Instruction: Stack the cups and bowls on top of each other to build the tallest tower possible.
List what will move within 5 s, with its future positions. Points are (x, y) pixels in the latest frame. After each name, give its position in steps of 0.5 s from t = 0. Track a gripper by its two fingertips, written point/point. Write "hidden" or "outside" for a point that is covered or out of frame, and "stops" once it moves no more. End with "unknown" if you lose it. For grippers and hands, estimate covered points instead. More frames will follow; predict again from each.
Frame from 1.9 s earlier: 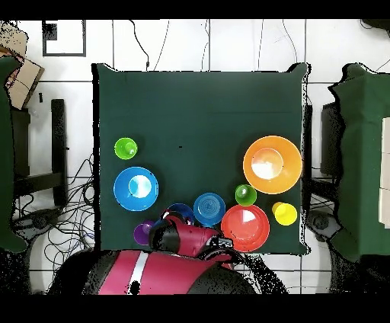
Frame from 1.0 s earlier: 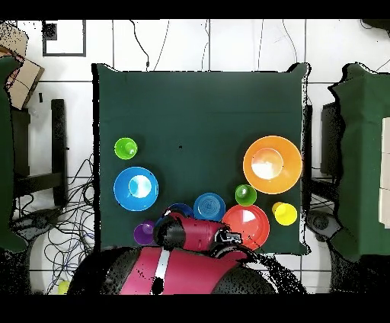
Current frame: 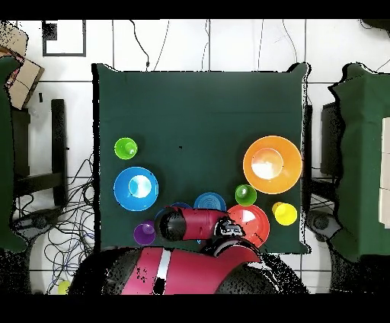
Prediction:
dark blue cup: (180, 215) (181, 215) hidden hidden (182, 210) (183, 207) hidden hidden hidden (186, 184) (186, 183)
small blue bowl: (210, 208) (210, 208) (211, 208) (211, 207) (212, 206) (213, 204) hidden (215, 202) stops
gripper: (176, 211)/(187, 214) (176, 211)/(187, 214) (176, 211)/(187, 214) (177, 211)/(187, 213) (177, 208)/(187, 210) (178, 200)/(189, 203) (180, 189)/(191, 192) (181, 185)/(192, 187) (181, 184)/(192, 186) (181, 175)/(192, 177) (183, 169)/(193, 172)

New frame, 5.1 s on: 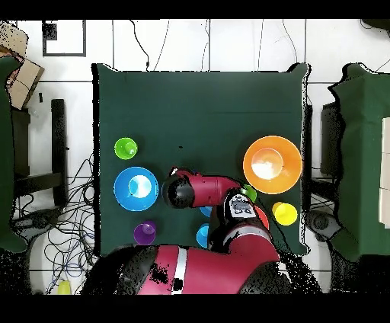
gripper: (183, 169)/(193, 172) (184, 166)/(195, 169) (186, 162)/(197, 165) (184, 158)/(195, 161) (179, 163)/(190, 166) (170, 170)/(181, 173) (169, 183)/(181, 186) (170, 198)/(181, 202) (171, 201)/(182, 204) (171, 203)/(182, 207) (174, 205)/(184, 209)

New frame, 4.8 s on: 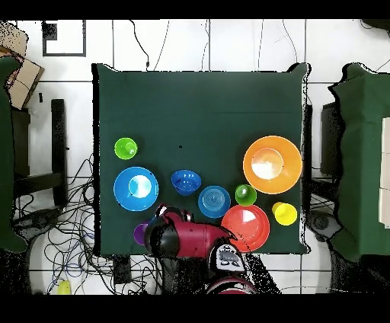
gripper: (173, 204)/(184, 208) (173, 208)/(184, 211) (171, 211)/(182, 214) (171, 217)/(181, 221) stops

